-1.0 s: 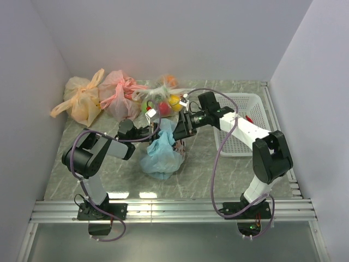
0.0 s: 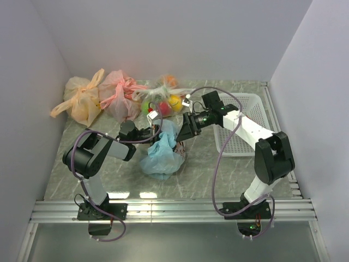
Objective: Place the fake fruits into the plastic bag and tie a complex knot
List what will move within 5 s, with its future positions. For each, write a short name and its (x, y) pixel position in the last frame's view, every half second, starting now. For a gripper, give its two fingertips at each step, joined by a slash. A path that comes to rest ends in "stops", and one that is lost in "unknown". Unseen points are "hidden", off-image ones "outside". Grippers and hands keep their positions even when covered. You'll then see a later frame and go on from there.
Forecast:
light blue plastic bag: (163, 153) (163, 153) (163, 153) (162, 153) (162, 153) (162, 153) (162, 153) (162, 152) (161, 149) (161, 146) (161, 145)
robot's left gripper: (176, 146)/(176, 146) (176, 147)/(176, 147) (175, 147)/(175, 147) (175, 147)/(175, 147) (176, 148)/(176, 148) (172, 145)/(173, 145) (140, 133)/(142, 135) (148, 144)/(154, 150) (146, 139)/(146, 139) (126, 135)/(126, 135) (123, 141)/(123, 141)
robot's right gripper: (176, 141)/(179, 140) (174, 145)/(177, 142) (173, 144)/(175, 140) (170, 146)/(172, 142) (169, 146)/(170, 142) (169, 142)/(169, 142) (171, 144)/(171, 144) (171, 143)/(171, 143) (176, 142)/(176, 142) (191, 138)/(191, 138) (197, 139)/(197, 139)

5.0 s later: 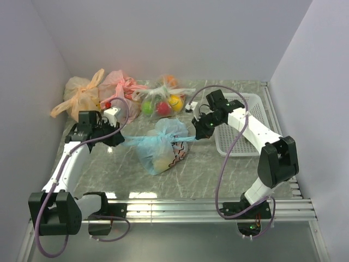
light blue plastic bag: (161, 145) (161, 146) (161, 146) (161, 146) (161, 146) (161, 146) (161, 146) (159, 143) (156, 140) (152, 135) (153, 137)
robot's left gripper: (123, 139)/(124, 139) (116, 127)/(131, 134) (109, 120)/(126, 123) (108, 121)/(125, 122) (108, 122)/(125, 123) (111, 124)/(126, 126) (120, 135)/(134, 139) (120, 140)/(131, 143) (124, 143)/(124, 143) (109, 135)/(109, 135) (113, 130)/(113, 130)
robot's right gripper: (196, 139)/(196, 139) (188, 143)/(195, 131) (197, 110)/(206, 113) (191, 134)/(202, 135) (188, 140)/(197, 143) (190, 143)/(190, 143) (188, 142)/(188, 142) (189, 141)/(189, 141) (191, 138)/(191, 138) (194, 128)/(194, 128) (192, 129)/(192, 129)

